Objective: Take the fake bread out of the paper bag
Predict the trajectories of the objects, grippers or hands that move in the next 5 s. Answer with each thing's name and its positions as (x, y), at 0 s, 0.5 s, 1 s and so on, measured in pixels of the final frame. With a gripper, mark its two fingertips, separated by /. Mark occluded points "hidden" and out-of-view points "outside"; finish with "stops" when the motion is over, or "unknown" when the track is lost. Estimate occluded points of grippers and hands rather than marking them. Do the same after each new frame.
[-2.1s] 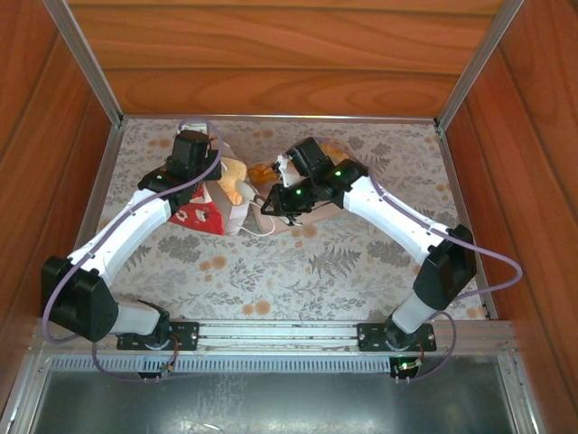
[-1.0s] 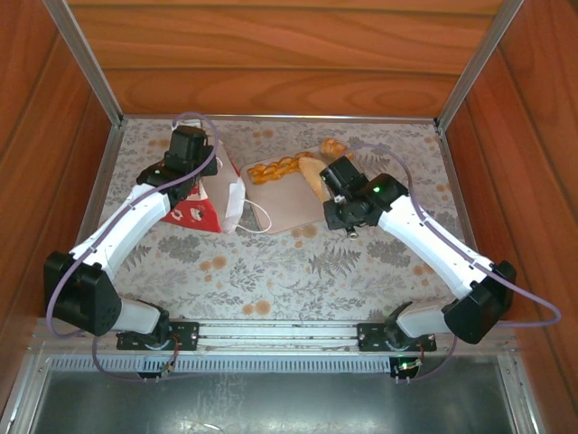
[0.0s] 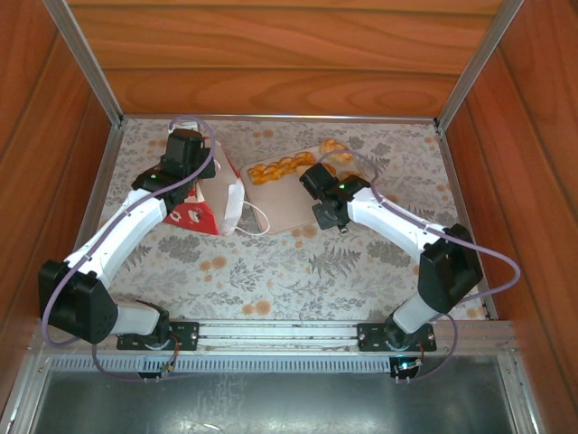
triangular bread: (312, 181) hidden hidden (297, 193) (294, 196) (294, 196) (294, 196) (298, 195) (302, 194) (306, 193) (313, 197)
white-tipped tongs: (329, 205) (324, 210) (322, 215) (318, 218) (312, 220) (303, 216) (294, 212) (300, 208) (305, 205) (311, 202) (297, 191)
robot's right gripper: (332, 215)/(339, 212) (331, 219)/(338, 216) (324, 224)/(334, 219) (316, 231)/(329, 225) (302, 229)/(308, 227) (279, 232)/(285, 231) (289, 229)/(295, 228) (307, 229)/(314, 228) (322, 233)/(328, 233) (303, 216)/(310, 216) (288, 202)/(294, 202)

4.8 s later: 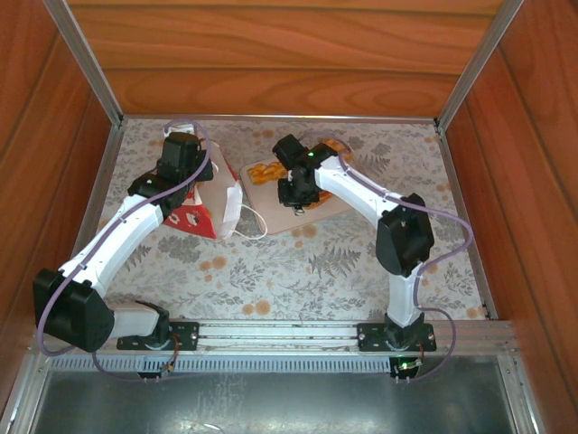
red and white paper bag: (201, 192) (201, 192) (201, 192) (201, 192) (202, 192) (207, 189) (211, 186) (212, 188) stops
smooth oval orange bread: (197, 205) (197, 205) (197, 205) (197, 205) hidden hidden (210, 201) stops
long golden bread roll: hidden hidden hidden hidden (198, 184) (206, 181) (214, 178) hidden hidden hidden hidden
white-tipped tongs: (295, 190) (299, 192) (303, 194) (303, 196) (293, 196) (273, 202) (254, 209) (248, 210) (243, 212) (245, 219) (247, 225)
robot's left gripper: (197, 156)/(198, 156) (197, 156)/(198, 156) (198, 157)/(198, 156) (198, 157)/(198, 156) (202, 158)/(202, 158) (213, 145)/(213, 145) (222, 149)/(223, 149) (231, 159)/(231, 160) (234, 166)/(235, 166) (236, 170)/(237, 170) (237, 170)/(237, 170)
robot's right gripper: (289, 203)/(296, 203) (291, 202)/(297, 202) (298, 209)/(304, 209) (295, 214)/(302, 214) (287, 198)/(293, 199) (266, 211)/(271, 211) (248, 217)/(255, 217) (248, 212)/(256, 212) (234, 220)/(243, 220) (243, 227)/(255, 227) (240, 236)/(253, 236)

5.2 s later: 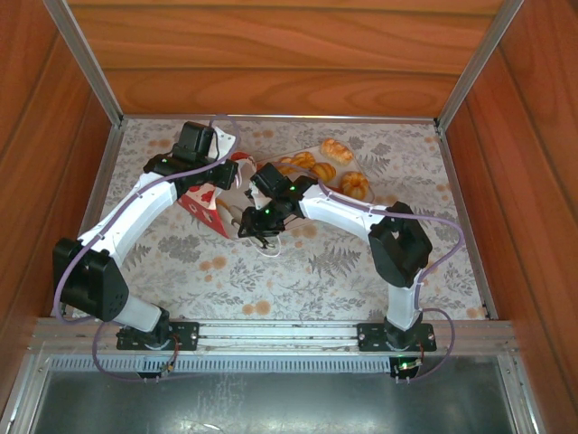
red and white paper bag: (214, 192) (214, 192) (215, 193) (214, 193) (212, 192) (210, 191) (206, 193) (202, 199) stops
smooth oval orange bread: (212, 204) (212, 204) (212, 205) (218, 206) (234, 199) (257, 186) (287, 182) (286, 191) (275, 202) (279, 197) (279, 198)
white-tipped tongs: (247, 225) (247, 224) (249, 222) (258, 222) (276, 218) (301, 212) (322, 209) (316, 212) (308, 222) (313, 214) (322, 210)
robot's left gripper: (237, 170)/(237, 170) (237, 171)/(237, 172) (235, 173)/(235, 173) (226, 171)/(227, 171) (221, 167)/(221, 167) (217, 166)/(217, 166) (209, 169)/(210, 169) (206, 167)/(206, 167) (207, 168)/(207, 168) (211, 169)/(211, 169) (212, 169)/(212, 170)
robot's right gripper: (239, 236)/(252, 236) (239, 233)/(251, 233) (244, 232)/(251, 231) (254, 229)/(260, 228) (268, 226)/(274, 225) (297, 220)/(304, 219) (318, 217)/(325, 217) (312, 219)/(319, 219) (303, 230)/(313, 230) (307, 222)/(319, 223) (315, 216)/(326, 219)

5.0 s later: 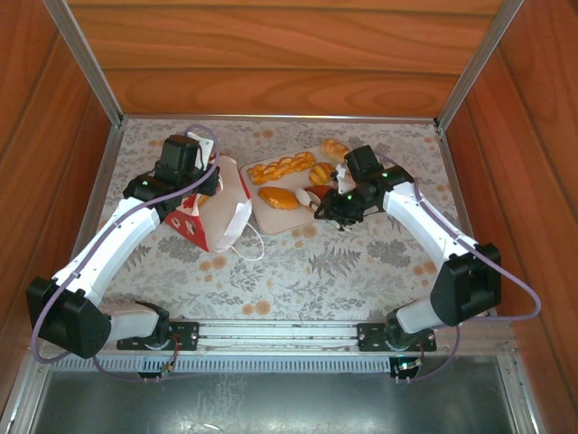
smooth oval orange bread: (279, 198) (279, 198) (278, 198) (279, 197) (281, 192) (283, 187) (290, 180) (306, 168) hidden hidden hidden
white-tipped tongs: (322, 210) (318, 210) (314, 210) (311, 210) (311, 206) (312, 203) (315, 196) (323, 182) (312, 181) (304, 182) (297, 182)
robot's left gripper: (212, 169)/(212, 170) (212, 169)/(212, 169) (212, 169)/(212, 169) (212, 169)/(212, 169) (212, 169)/(212, 169) (212, 169)/(212, 169) (209, 168)/(209, 168) (203, 167)/(203, 167) (200, 169)/(201, 170) stops
robot's right gripper: (315, 216)/(326, 219) (313, 221)/(325, 225) (310, 216)/(321, 223) (303, 215)/(313, 224) (300, 214)/(309, 223) (301, 216)/(308, 223) (308, 200)/(316, 203) (322, 194)/(332, 191) (322, 188)/(331, 184) (315, 190)/(324, 184) (310, 188)/(318, 182)

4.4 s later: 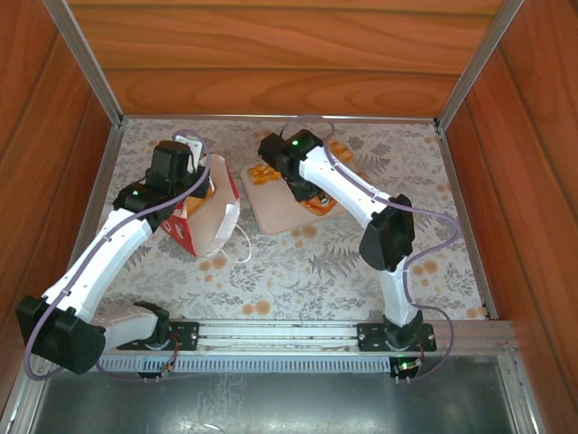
white-tipped tongs: (305, 182) (299, 182) (292, 182) (288, 183) (289, 185) (289, 188) (285, 189) (281, 188) (277, 190) (277, 193) (281, 193)
robot's right gripper: (317, 190)/(326, 184) (311, 188)/(319, 182) (307, 189)/(315, 182) (301, 186)/(309, 180) (307, 189)/(315, 183) (306, 192)/(314, 185) (290, 199)/(303, 190) (285, 199)/(299, 190) (278, 206)/(287, 200) (276, 216)/(282, 213) (282, 214)/(289, 211)

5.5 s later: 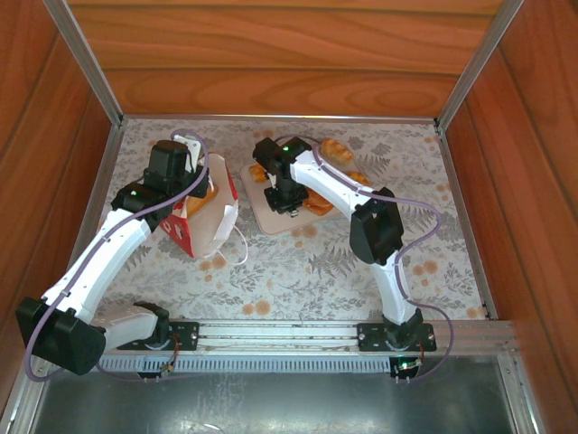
red and white paper bag: (195, 203) (195, 203) (201, 194) (203, 192) (205, 189) (206, 188) (209, 188) (209, 184) (206, 185) (204, 187) (202, 188)
long golden bread roll: (201, 200) (199, 199) (198, 188) hidden hidden hidden hidden hidden hidden hidden (210, 198)
white-tipped tongs: (283, 193) (291, 194) (273, 201) (255, 201) (237, 202) (228, 202) (221, 199) (219, 197) (228, 202) (236, 207) (241, 209)
robot's left gripper: (199, 169)/(199, 169) (201, 169)/(201, 169) (206, 161)/(206, 161) (210, 155)/(211, 155) (217, 159)/(217, 159) (220, 159)/(220, 159) (225, 161)/(226, 162) (226, 164)/(227, 164) (224, 165)/(224, 165) (220, 163)/(220, 163) (218, 165)/(218, 165)
robot's right gripper: (283, 212)/(289, 210) (286, 203)/(294, 201) (266, 210)/(274, 210) (237, 217)/(247, 219) (223, 209)/(234, 212) (219, 212)/(231, 215) (210, 208)/(222, 212) (209, 205)/(221, 210) (215, 208)/(220, 210) (232, 215)/(237, 217) (236, 215)/(241, 216)

